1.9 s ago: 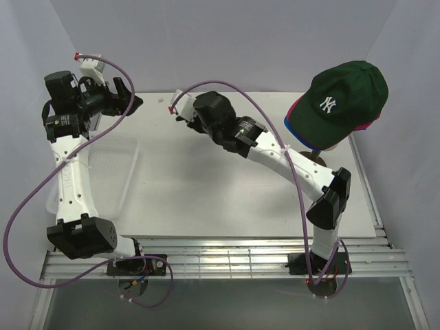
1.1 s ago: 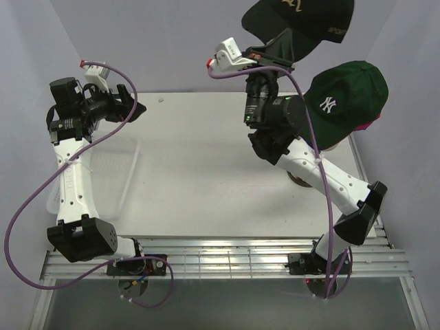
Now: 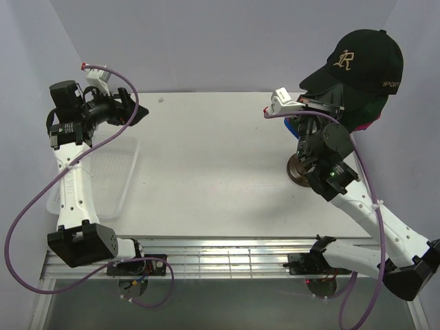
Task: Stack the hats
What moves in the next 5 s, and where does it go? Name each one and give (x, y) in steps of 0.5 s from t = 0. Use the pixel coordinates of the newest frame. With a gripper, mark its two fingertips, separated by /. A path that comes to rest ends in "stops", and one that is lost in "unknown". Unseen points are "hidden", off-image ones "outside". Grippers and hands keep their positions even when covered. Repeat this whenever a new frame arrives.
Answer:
black cap with gold R logo: (357, 67) (355, 74) (355, 78) (355, 79) (354, 80) (354, 80) (354, 80) (354, 80) (354, 80) (350, 83) (345, 88)
robot's left gripper: (129, 107)/(147, 110) (148, 108)/(164, 113) (173, 106)/(189, 112) (176, 88)/(193, 96) (228, 81)/(243, 103) (300, 97)/(302, 124) (313, 90)/(312, 112) (319, 96)/(318, 113) (326, 94)/(325, 103) (324, 99)/(324, 100) (314, 105)/(313, 106)
robot's right gripper: (339, 84)/(339, 84) (339, 96)/(339, 95) (325, 113)/(338, 98) (269, 130)/(279, 108) (245, 203)/(253, 181) (242, 212)/(256, 193) (242, 209)/(258, 191) (245, 210)/(261, 192) stops

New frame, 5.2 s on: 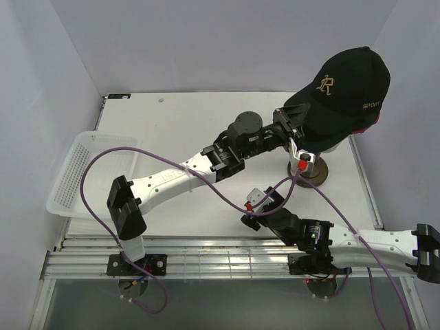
black cap with gold R logo: (342, 90) (343, 91) (340, 94) (340, 97) (339, 98) (338, 102) stops
robot's left gripper: (310, 108)/(310, 108) (311, 109)/(310, 110) (307, 114)/(307, 114) (307, 115)/(306, 116) (304, 116)/(304, 117) (304, 117)/(298, 131) (302, 117)/(294, 135) (292, 126)/(285, 141) (293, 109)/(293, 113) (314, 121)/(313, 124) (316, 117)/(315, 120)
robot's right gripper: (247, 210)/(263, 192) (247, 210)/(263, 192) (248, 210)/(264, 192) (248, 211)/(263, 193) (247, 215)/(262, 194) (248, 217)/(262, 196) (248, 219)/(261, 197) stops

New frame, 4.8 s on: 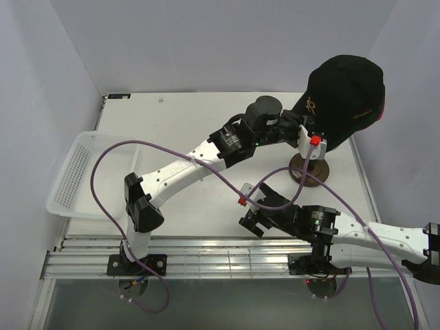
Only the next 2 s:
robot's left gripper: (315, 118)/(314, 121) (324, 99)/(324, 105) (315, 76)/(317, 85) (254, 49)/(262, 61) (133, 127)/(154, 132)

